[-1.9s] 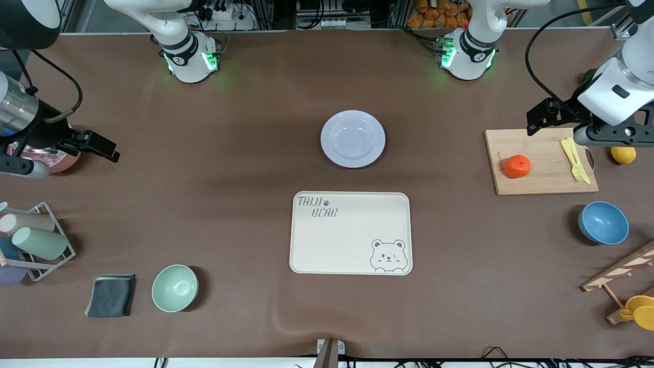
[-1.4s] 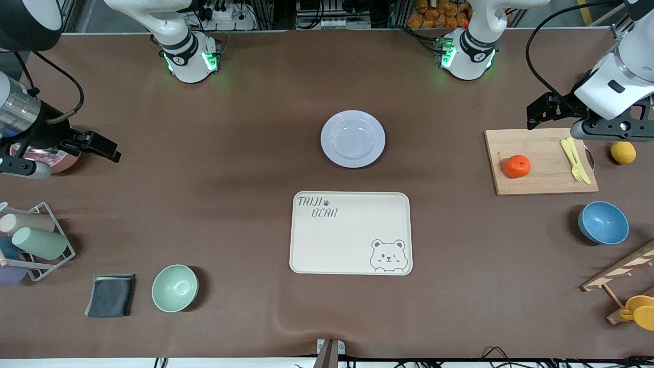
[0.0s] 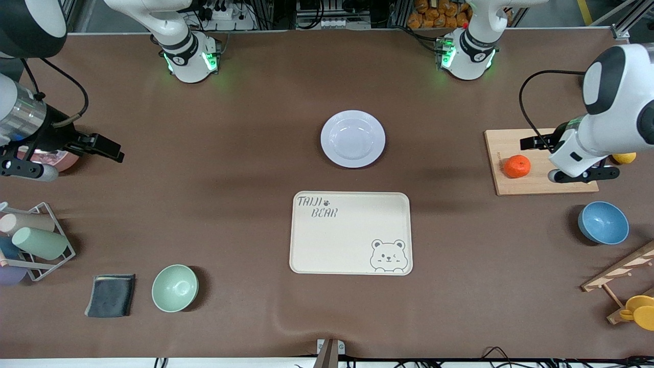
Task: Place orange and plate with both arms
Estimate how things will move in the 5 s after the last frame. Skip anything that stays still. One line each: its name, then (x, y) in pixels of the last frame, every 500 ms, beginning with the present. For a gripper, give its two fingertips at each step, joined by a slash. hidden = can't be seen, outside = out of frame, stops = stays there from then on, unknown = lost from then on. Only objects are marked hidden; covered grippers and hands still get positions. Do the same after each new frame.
orange: (517, 166) (517, 166) (517, 166) (517, 166) (517, 166) (517, 166) (509, 164) (492, 162) hidden hidden hidden
robot's left gripper: (526, 146)/(561, 142) (517, 158)/(549, 153) (510, 166)/(538, 161) (505, 172)/(532, 166) (506, 171)/(532, 166) (504, 170)/(524, 167) (505, 174)/(526, 171) (492, 167)/(515, 166) (424, 150)/(446, 147) (381, 134)/(401, 130) (356, 131)/(375, 125)
robot's right gripper: (85, 153)/(121, 158) (116, 160)/(147, 165) (150, 175)/(174, 181) (178, 180)/(198, 187) (201, 180)/(219, 185) (211, 178)/(227, 182) (226, 175)/(239, 177) (242, 170)/(254, 170) (259, 163)/(270, 163) (271, 162)/(281, 160) (293, 158)/(302, 155)

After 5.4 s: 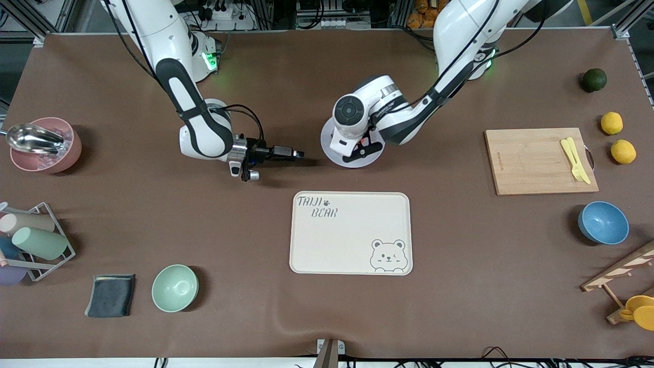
orange: hidden hidden hidden (343, 130) (343, 130) (345, 132) (362, 150) (373, 154) (379, 180) (377, 220) (366, 237)
pale lavender plate: (353, 139) (353, 139) (353, 139) (353, 139) (353, 139) (353, 139) (358, 140) (367, 146) (373, 171) (372, 210) (361, 228)
robot's left gripper: (345, 140)/(363, 133) (339, 143)/(360, 134) (340, 151)/(363, 140) (369, 176)/(395, 162) (408, 185)/(437, 173) (445, 189)/(477, 180) (465, 189)/(498, 183) (474, 190)/(509, 185) (507, 172)/(545, 170) (541, 127)/(585, 128) (547, 126)/(591, 126)
robot's right gripper: (296, 158)/(304, 155) (304, 155)/(312, 151) (305, 154)/(313, 150) (311, 151)/(319, 146) (314, 152)/(321, 147) (324, 146)/(328, 143) (329, 145)/(329, 145) (337, 147)/(337, 147) (339, 167)/(340, 167) (340, 208)/(340, 208) (328, 223)/(329, 223)

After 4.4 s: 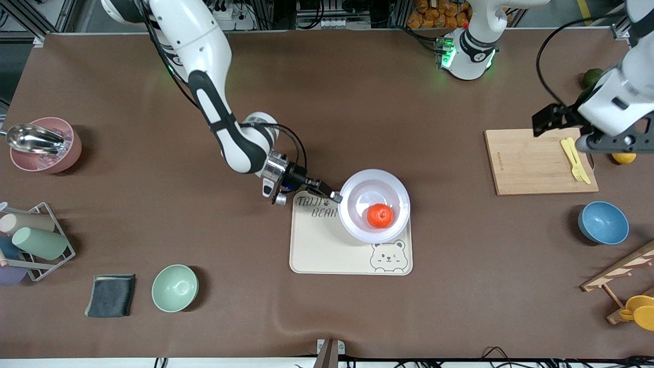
orange: (379, 216) (368, 233) (363, 239) stops
pale lavender plate: (374, 206) (363, 224) (359, 231) stops
robot's left gripper: (536, 134)/(579, 134) (546, 126)/(590, 126) (550, 122)/(594, 123) (546, 125)/(590, 126) stops
robot's right gripper: (342, 200)/(342, 200) (329, 222)/(329, 222) (320, 225)/(324, 225) (317, 220)/(322, 222) (279, 216)/(287, 218) (196, 210)/(215, 206) (122, 203)/(148, 193) (94, 185)/(125, 173) (70, 161)/(104, 152) (67, 150)/(102, 143) (66, 144)/(101, 139)

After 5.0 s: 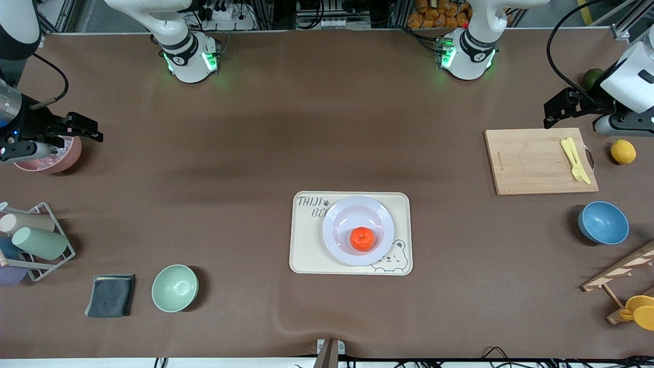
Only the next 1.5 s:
robot's right gripper: (66, 144)/(101, 139) (62, 144)/(98, 138) (58, 152)/(96, 147) (48, 152)/(87, 146)

